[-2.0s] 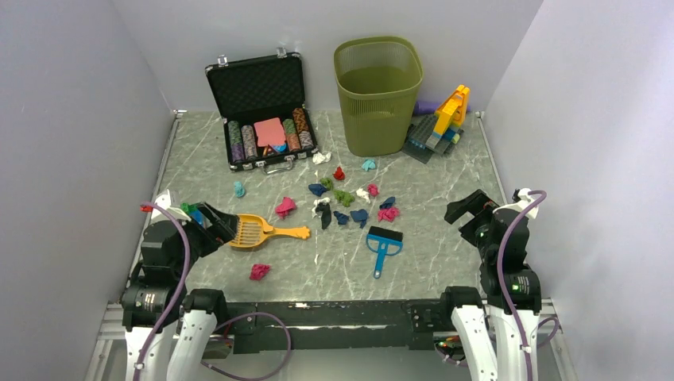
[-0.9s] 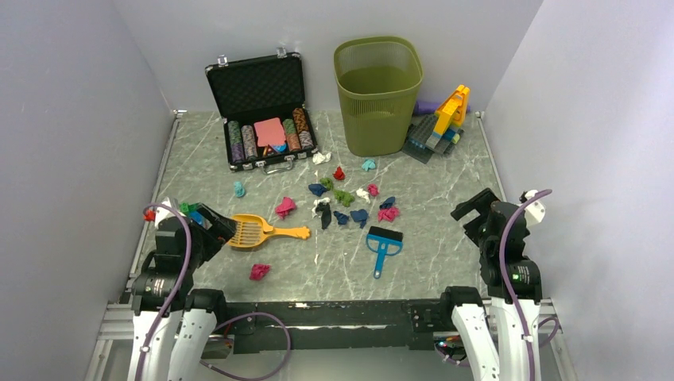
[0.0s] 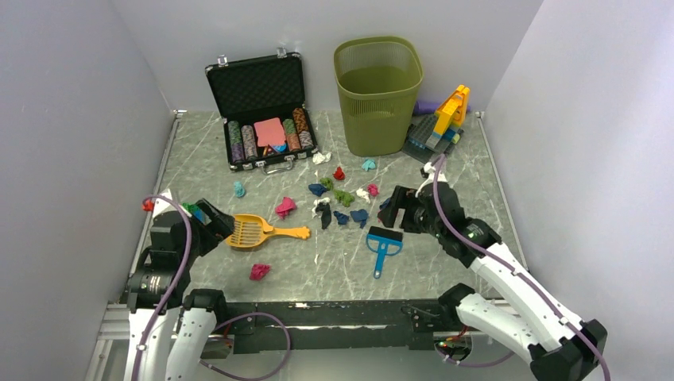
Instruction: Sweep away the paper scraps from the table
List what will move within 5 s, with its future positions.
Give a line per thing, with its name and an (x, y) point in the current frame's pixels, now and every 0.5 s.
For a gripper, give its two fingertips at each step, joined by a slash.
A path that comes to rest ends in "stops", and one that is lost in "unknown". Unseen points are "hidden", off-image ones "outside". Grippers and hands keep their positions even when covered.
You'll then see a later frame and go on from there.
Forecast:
blue hand brush: (383, 246) (383, 246) (383, 246) (383, 246) (379, 241) (362, 213) (353, 201) (351, 197) (351, 196) (342, 196) (313, 200)
robot's left gripper: (207, 236)/(232, 217) (235, 229)/(259, 219) (237, 229)/(261, 221) (238, 229)/(262, 221) (243, 229)/(266, 222) (281, 231)/(300, 232) (320, 225)/(341, 232) (330, 217)/(346, 220) (336, 212)/(345, 214) (342, 215)/(342, 215) (301, 214)/(301, 214)
robot's right gripper: (379, 214)/(403, 218) (377, 246)/(400, 251) (375, 252)/(394, 257) (376, 254)/(389, 259) (379, 251)/(380, 251) (362, 222)/(363, 223) (351, 213)/(351, 213) (346, 209)/(347, 210) (345, 210)/(345, 211) (344, 206)/(348, 216) (361, 202)/(382, 212)

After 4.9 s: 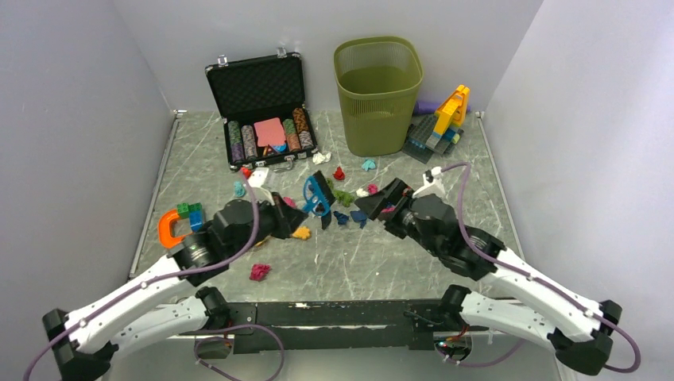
blue hand brush: (316, 198) (291, 217) (320, 245) (327, 241) (327, 228) (326, 225) (326, 229) (326, 231) (296, 218) (236, 213) (214, 209)
robot's left gripper: (306, 213)/(307, 213) (280, 231)/(280, 231) (302, 253)/(302, 254) (306, 243)/(309, 249) (308, 221)/(312, 226) (309, 219)/(313, 224) (313, 223)/(315, 226) (313, 226)/(314, 227) (291, 216)/(292, 217) (224, 215)/(226, 215) (210, 210)/(212, 210)
robot's right gripper: (357, 200)/(377, 214) (334, 230)/(358, 221) (321, 248)/(330, 227) (328, 241)/(328, 240) (331, 226)/(331, 226) (331, 225)/(331, 224) (329, 229)/(329, 228) (330, 230)/(330, 229) (325, 233)/(334, 223) (295, 230)/(316, 214) (280, 239)/(292, 217)

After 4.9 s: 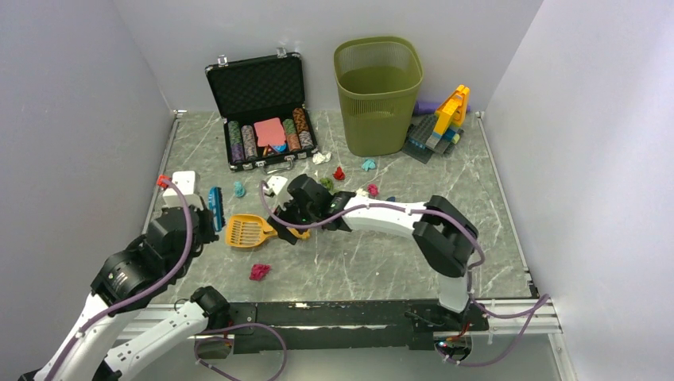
blue hand brush: (214, 209) hidden hidden hidden (251, 194) (266, 202) (244, 243) (251, 270) (305, 219) (296, 190) hidden
orange slotted scoop: (261, 232) (261, 232) (273, 229) (318, 209) (353, 207) (363, 207) (363, 206) (365, 205) (383, 206) (394, 207) (399, 206)
light blue paper scrap: (239, 189) (239, 189) (239, 189) hidden (259, 190) (296, 197) (307, 199) (307, 199) hidden (317, 189) (317, 189)
large pink paper scrap: hidden hidden hidden (285, 207) (285, 207) (297, 215) (301, 218) (301, 217) (305, 209) stops
magenta paper scrap: (259, 272) (259, 272) (259, 272) (259, 272) (259, 272) (259, 272) (259, 272) (263, 269) (316, 232) (326, 225) (324, 226)
robot's left gripper: (210, 211)/(212, 211) (199, 198)/(201, 198) (211, 192)/(212, 192) (233, 179)/(235, 180) (246, 187)/(247, 187) (283, 194)/(284, 194) (236, 229)/(237, 229) (250, 261)/(251, 260) (313, 206)/(314, 206) (289, 186)/(290, 186) (308, 152)/(309, 153)
robot's right gripper: (280, 237)/(293, 216) (280, 245)/(286, 229) (293, 239)/(294, 237) (334, 232)/(336, 229) (368, 233)/(371, 231) (373, 232)/(377, 230) (372, 232)/(376, 231) (372, 232)/(375, 230) (383, 231)/(387, 230) (398, 232)/(402, 232) (401, 231)/(405, 230)

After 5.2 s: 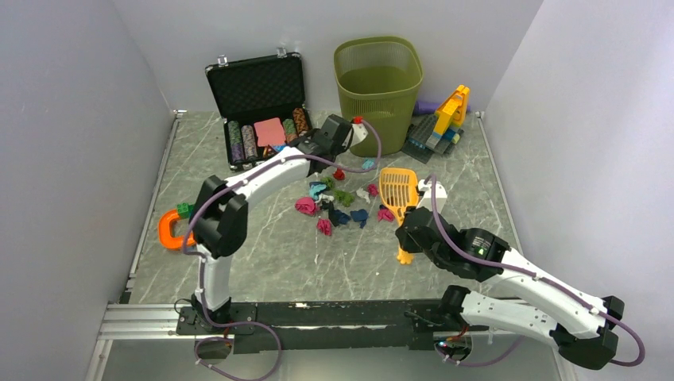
blue hand brush: hidden hidden (324, 180) hidden hidden hidden hidden hidden (393, 186) (389, 197) (356, 185)
orange slotted scoop: (400, 205) (399, 205) (399, 205) (400, 205) (400, 205) (400, 205) (399, 206) (428, 212) (425, 217) (428, 216) (407, 221)
red paper scrap: (339, 174) (340, 176) (344, 183) (352, 181) hidden hidden (341, 197) stops
turquoise paper scrap: (369, 164) (369, 164) (369, 164) (369, 164) hidden hidden hidden (352, 189) (352, 189) (352, 189) hidden
dark blue paper scrap: (316, 184) (316, 185) (316, 188) (315, 192) hidden hidden hidden (314, 198) (314, 198) (315, 197) (320, 192)
small green paper scrap: (326, 183) (327, 184) (330, 189) (332, 194) hidden hidden hidden (332, 196) stops
white paper scrap: (362, 194) (362, 194) (362, 194) (362, 194) hidden hidden (362, 198) (362, 198) (362, 198) (360, 197) (347, 193)
small pink paper scrap: (373, 190) (373, 190) (373, 190) (373, 190) hidden hidden hidden (371, 195) (371, 195) (369, 195) (357, 191)
pink paper scrap: (389, 214) (389, 214) (389, 214) (389, 214) (389, 214) (389, 214) (389, 214) (389, 214) (388, 214) (380, 212) (359, 204)
robot's left gripper: (317, 146)/(318, 147) (331, 164)/(331, 165) (337, 173)/(338, 174) (341, 158)/(342, 159) (373, 150)/(373, 151) (370, 182)/(370, 183) (362, 186)/(363, 187) (379, 167)/(380, 169) (397, 180)/(398, 181) (389, 192)/(390, 193) (346, 177)/(347, 177)
robot's right gripper: (400, 231)/(404, 231) (399, 232)/(403, 232) (399, 231)/(403, 231) (400, 231)/(404, 231) (405, 231)/(409, 231) (403, 231)/(407, 231) (395, 229)/(400, 229) (413, 235)/(415, 236) (419, 240)/(419, 240) (421, 239)/(421, 239) (409, 242)/(409, 242)

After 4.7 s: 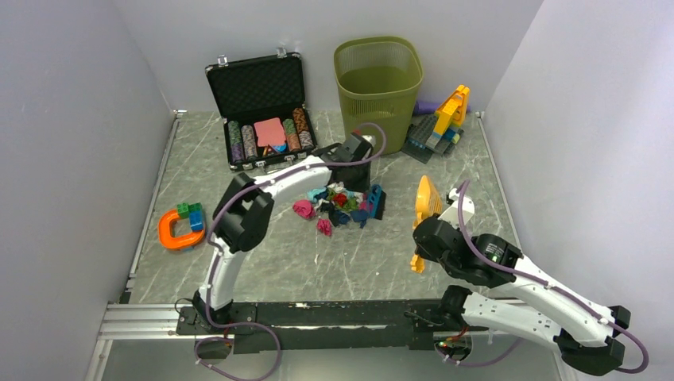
blue hand brush: (372, 200) (345, 174) (300, 182) (266, 198) (248, 207) (238, 209) (235, 209) hidden hidden (239, 211) (277, 184)
orange slotted scoop: (427, 216) (394, 225) (347, 241) (311, 259) (281, 261) (266, 254) (266, 253) (265, 253) (271, 252) (301, 238) (372, 219)
white paper scrap: (355, 196) (341, 191) (336, 189) stops
small pink paper scrap: (365, 195) (351, 189) stops
pink paper scrap: (365, 205) (355, 203) stops
robot's left gripper: (368, 192)/(369, 192) (342, 169)/(344, 169) (285, 171)/(286, 171) (261, 195)/(262, 195) (239, 203)/(240, 203) (235, 207)/(236, 207) (213, 208)/(215, 208) (200, 215)/(202, 215) (198, 214)/(200, 214) (217, 208)/(219, 208) (272, 182)/(274, 182)
robot's right gripper: (419, 239)/(419, 239) (396, 244)/(396, 244) (350, 266)/(350, 266) (325, 282)/(325, 282) (287, 274)/(288, 275) (294, 256)/(299, 260) (278, 275)/(292, 262) (281, 276)/(295, 261) (282, 270)/(286, 266) (308, 259)/(311, 256) (384, 234)/(389, 234)

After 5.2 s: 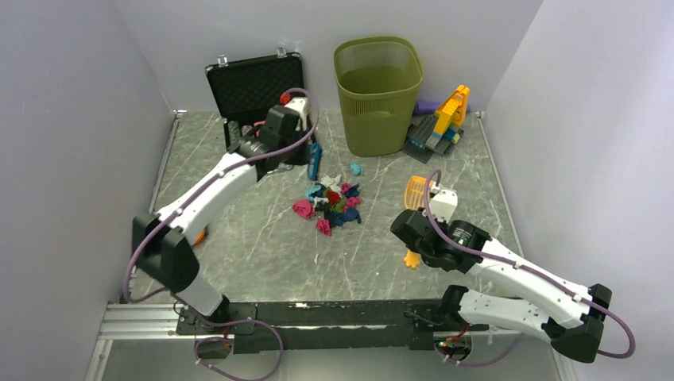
blue hand brush: (313, 160) (357, 161) (334, 177) (317, 190) (335, 181) (330, 195) (333, 201) (333, 207) (308, 210) (270, 177) (270, 185)
orange slotted scoop: (416, 213) (435, 213) (434, 213) (427, 216) (419, 217) (412, 219) (403, 219) (398, 221) (391, 227) (360, 260) (342, 270)
light blue paper scrap: (313, 192) (313, 192) (303, 196) (286, 203) (286, 203) (286, 203) (276, 200) stops
large pink paper scrap: (303, 208) (303, 208) (295, 212) (282, 219) (282, 219) (282, 219) (275, 221) stops
magenta paper scrap: (324, 226) (324, 226) (323, 232) (321, 240) (321, 240) (321, 240) (321, 240) (317, 241) (308, 243) (305, 249) (304, 249)
white paper scrap: (331, 182) (331, 182) (331, 182) hidden (299, 196) (299, 196) (297, 194) hidden hidden (295, 194) (295, 194)
red paper scrap: (334, 197) (334, 197) (324, 207) (307, 223) (307, 223) (307, 223) (305, 223) (301, 225) (294, 228) stops
turquoise paper scrap: (356, 168) (356, 168) (335, 182) (307, 203) (309, 202) (309, 202) (299, 204) stops
dark blue paper scrap: (320, 190) (320, 190) (311, 194) (296, 200) (296, 200) (296, 200) (288, 199) stops
small green paper scrap: (327, 195) (327, 195) (317, 202) (300, 215) (300, 215) (300, 215) (293, 220) stops
green paper scrap: (337, 206) (337, 206) (329, 214) (317, 225) (317, 225) (317, 225) (317, 225) (310, 229) (298, 235) stops
white paper scrap: (336, 188) (336, 188) (336, 188) hidden (306, 214) (306, 214) (298, 217) stops
small pink paper scrap: (347, 187) (347, 187) (335, 198) (317, 215) (317, 215) (316, 216) (308, 216) stops
dark blue paper scrap: (353, 192) (353, 192) (350, 191) (347, 189) (341, 191) (326, 194) (311, 194) hidden hidden (307, 194) (307, 194)
pink paper scrap: (352, 202) (352, 202) (351, 203) (350, 204) (343, 205) (323, 209) (315, 208) stops
blue paper scrap: (351, 215) (351, 215) (351, 215) (351, 215) (349, 216) (346, 219) (345, 219) (336, 219) (319, 218) stops
dark blue paper scrap: (338, 219) (338, 219) (337, 224) (335, 233) (335, 232) (335, 232) (335, 232) (327, 231) (314, 231) (319, 237) hidden
black paper scrap: (326, 212) (326, 212) (319, 220) (306, 235) (306, 235) (306, 235) (305, 238) (300, 241) (292, 246) stops
white paper scrap: (320, 201) (320, 201) (311, 206) (296, 215) (296, 215) (296, 215) (289, 215) stops
robot's left gripper: (309, 156)/(311, 156) (353, 157)/(354, 157) (331, 174)/(332, 173) (295, 178)/(296, 177) (359, 166)/(360, 166) (334, 187)/(335, 187) (320, 181)/(321, 181) (346, 210)/(348, 210) (311, 195)/(312, 196) (272, 163)/(273, 163) (271, 175)/(272, 176)
robot's right gripper: (414, 234)/(419, 235) (428, 234)/(433, 235) (429, 235)/(434, 236) (424, 239)/(429, 240) (420, 237)/(425, 238) (414, 239)/(419, 239) (405, 239)/(410, 239) (405, 239)/(409, 239) (397, 244)/(401, 244) (372, 271)/(376, 269) (358, 283)/(361, 280)

